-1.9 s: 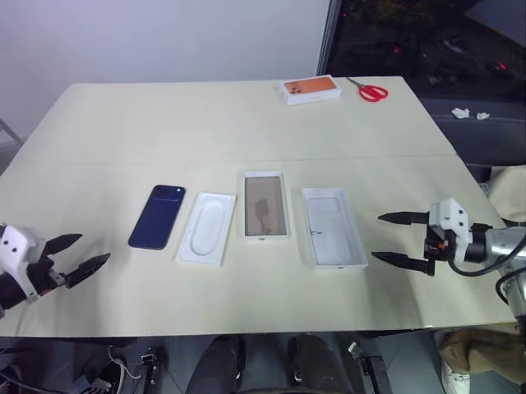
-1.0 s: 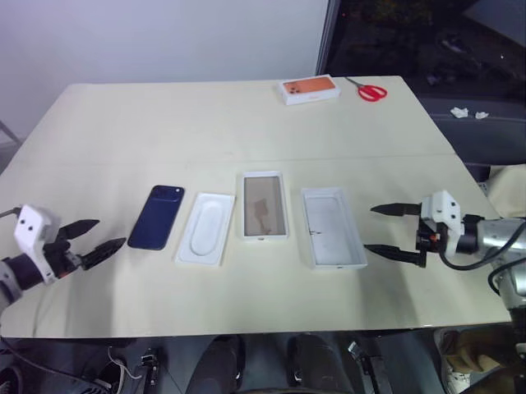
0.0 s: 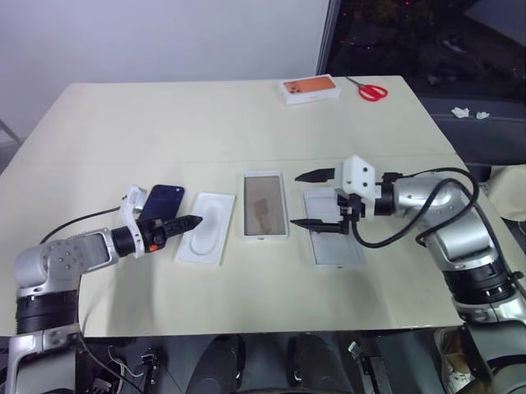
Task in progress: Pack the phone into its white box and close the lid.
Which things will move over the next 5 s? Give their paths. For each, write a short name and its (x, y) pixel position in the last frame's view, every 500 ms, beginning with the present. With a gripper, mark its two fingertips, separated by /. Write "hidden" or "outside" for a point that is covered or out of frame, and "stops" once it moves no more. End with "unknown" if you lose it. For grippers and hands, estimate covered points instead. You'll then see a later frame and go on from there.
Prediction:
white moulded insert tray: (206, 228) (208, 227) (217, 231) (204, 229) (187, 216) (181, 208) (194, 198) (222, 201) (244, 206) (247, 209) (247, 211)
white box base with brown interior: (265, 205) (265, 205) (268, 205) (267, 205) (267, 205) (262, 207) (252, 209) (249, 211) stops
left gripper: (198, 221)/(203, 218) (205, 218)/(213, 214) (205, 224)/(209, 221) (190, 223)/(193, 220) (173, 211)/(175, 209) (166, 203)/(168, 200) (177, 193)/(180, 190) (205, 197)/(208, 195) (224, 197)/(228, 195) (217, 183)/(223, 178) (173, 183)/(192, 182)
right gripper: (294, 180)/(289, 221) (293, 177)/(288, 218) (293, 176)/(287, 217) (291, 176)/(285, 217) (259, 206)/(257, 246) (252, 230)/(251, 243) (253, 226)/(250, 237) (273, 202)/(268, 225) (282, 187)/(275, 216) (274, 185)/(267, 215) (242, 202)/(239, 210)

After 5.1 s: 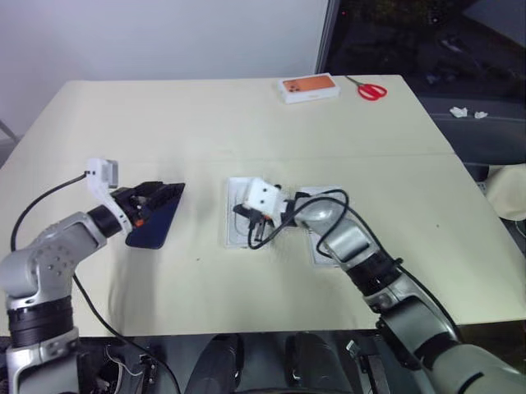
dark blue phone: (157, 217) (157, 217) (156, 217) (154, 218) (157, 219) (166, 218) (171, 218) (168, 220) (169, 222) (167, 211) (167, 204)
white box lid with blue phone picture: (333, 227) (328, 227) (328, 227) (328, 227) (328, 227) (328, 227) (328, 227) (328, 227) (322, 226) stops
left gripper: (163, 183)/(185, 184) (153, 181)/(178, 185) (148, 193)/(168, 194) (144, 207)/(157, 205) (143, 219)/(153, 214) (158, 220)/(169, 215) (168, 221)/(178, 215) (175, 227)/(182, 222) (168, 235)/(171, 232) (170, 220)/(174, 217) (173, 212)/(177, 209)
right gripper: (235, 206)/(233, 209) (240, 215)/(238, 218) (216, 217)/(214, 220) (195, 218)/(194, 222) (179, 220)/(178, 224) (181, 220)/(179, 225) (182, 221)/(180, 225) (181, 222)/(179, 226) (179, 221)/(176, 229) (217, 224)/(215, 242) (239, 233)/(239, 255)

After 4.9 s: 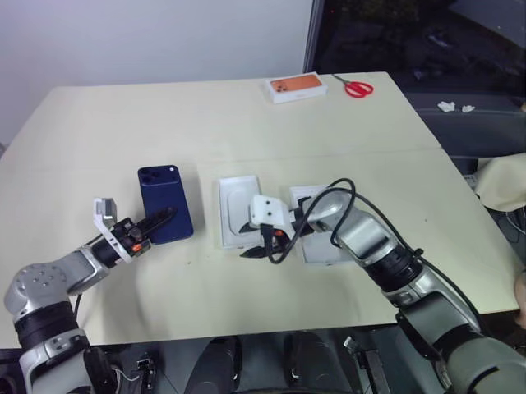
dark blue phone: (166, 204) (170, 202) (172, 200) (166, 188) (187, 192) (210, 205) (214, 207) (215, 209) (216, 210) (218, 210) (222, 209)
white moulded insert tray: (241, 211) (241, 211) (239, 211) (226, 210) (219, 210) (216, 210) (215, 210) hidden hidden hidden hidden
white box base with brown interior: (241, 213) (241, 213) (239, 213) (226, 213) (219, 213) (216, 213) (215, 213) (215, 213) (216, 212) (218, 212) (222, 212)
left gripper: (173, 213)/(176, 209) (177, 211)/(180, 208) (180, 208)/(183, 205) (173, 197)/(176, 193) (193, 202)/(196, 200) (210, 214)/(216, 210) (207, 209)/(219, 201) (195, 196)/(204, 191) (182, 191)/(188, 188) (189, 202)/(193, 200) (200, 212)/(201, 210)
right gripper: (238, 232)/(239, 256) (240, 236)/(241, 251) (239, 237)/(238, 248) (226, 236)/(219, 255) (237, 219)/(229, 248) (251, 207)/(243, 239) (249, 203)/(239, 235) (246, 203)/(236, 235) (245, 204)/(237, 231) (245, 206)/(241, 219) (245, 208)/(244, 211)

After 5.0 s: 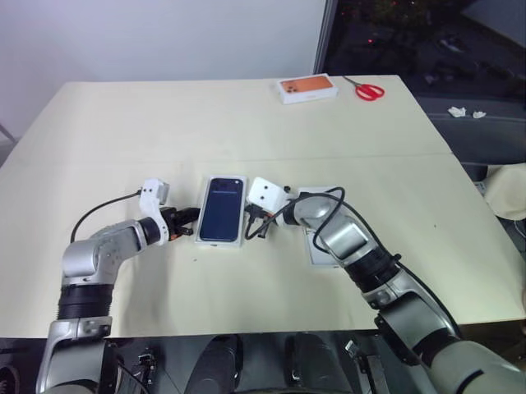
dark blue phone: (222, 209) (234, 211) (274, 214) (295, 216) (293, 218) (289, 218) stops
white box base with brown interior: (222, 212) (234, 212) (274, 215) (296, 217) (294, 219) (290, 220) stops
white box lid with blue phone picture: (330, 227) (332, 227) (351, 232) (365, 235) (362, 232) (360, 231) (360, 231) (360, 231) (360, 231) (351, 226) (339, 204)
left gripper: (200, 212)/(201, 210) (211, 214)/(214, 212) (252, 215)/(254, 213) (272, 217)/(274, 215) (270, 216)/(273, 214) (252, 212)/(257, 214) (217, 206)/(226, 218) (213, 203)/(223, 217) (217, 202)/(227, 215) (220, 201)/(230, 214) (219, 198)/(230, 211)
right gripper: (245, 208)/(244, 211) (257, 209)/(256, 212) (297, 212)/(296, 215) (318, 213)/(317, 217) (319, 201)/(315, 218) (326, 200)/(314, 222) (343, 213)/(320, 227) (343, 223)/(318, 231) (339, 231)/(316, 236) (331, 237)/(318, 237) (319, 216)/(313, 213)

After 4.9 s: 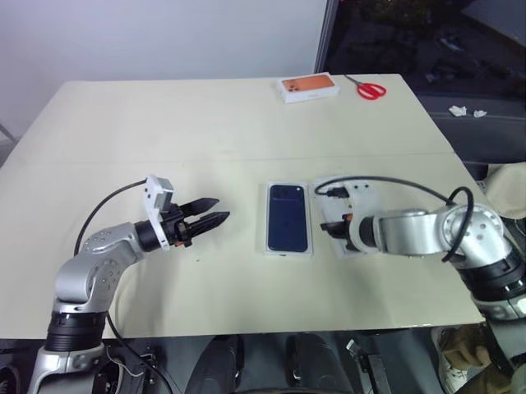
white box lid with blue phone picture: (348, 217) (302, 154) (243, 110) (241, 164) (241, 207) (248, 207) stops
left gripper: (219, 199)/(230, 213) (217, 193)/(228, 205) (212, 186)/(224, 198) (210, 190)/(221, 200) (216, 198)/(224, 204) (237, 208)/(238, 210) stops
right gripper: (325, 228)/(320, 226) (292, 166)/(286, 163) (242, 121)/(237, 112) (241, 172)/(235, 167) (240, 213)/(235, 210) (245, 212)/(241, 209) stops

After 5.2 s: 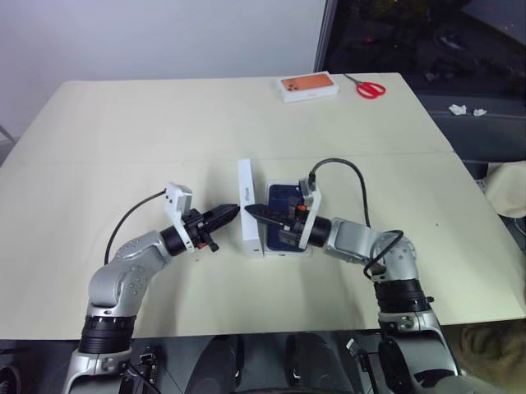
white box lid with blue phone picture: (251, 209) (252, 209) (261, 208) (276, 210) (279, 214) (282, 214) (295, 212) (298, 212) (297, 213) (297, 214) (296, 217)
left gripper: (239, 206)/(241, 209) (239, 206)/(241, 209) (251, 204)/(253, 207) (269, 198)/(271, 201) (263, 205)/(265, 208) (256, 212)/(258, 214) (268, 205)/(270, 208) (270, 205)/(271, 208) (270, 205)/(271, 208) (277, 205)/(278, 208) (284, 204)/(286, 206)
right gripper: (248, 211)/(244, 208) (251, 215)/(241, 203) (270, 212)/(265, 203) (306, 200)/(305, 196) (309, 203)/(307, 203) (306, 205)/(305, 208) (318, 207)/(317, 209) (320, 209)/(319, 212) (320, 210)/(319, 213) (318, 208)/(317, 210) (314, 203)/(314, 205)

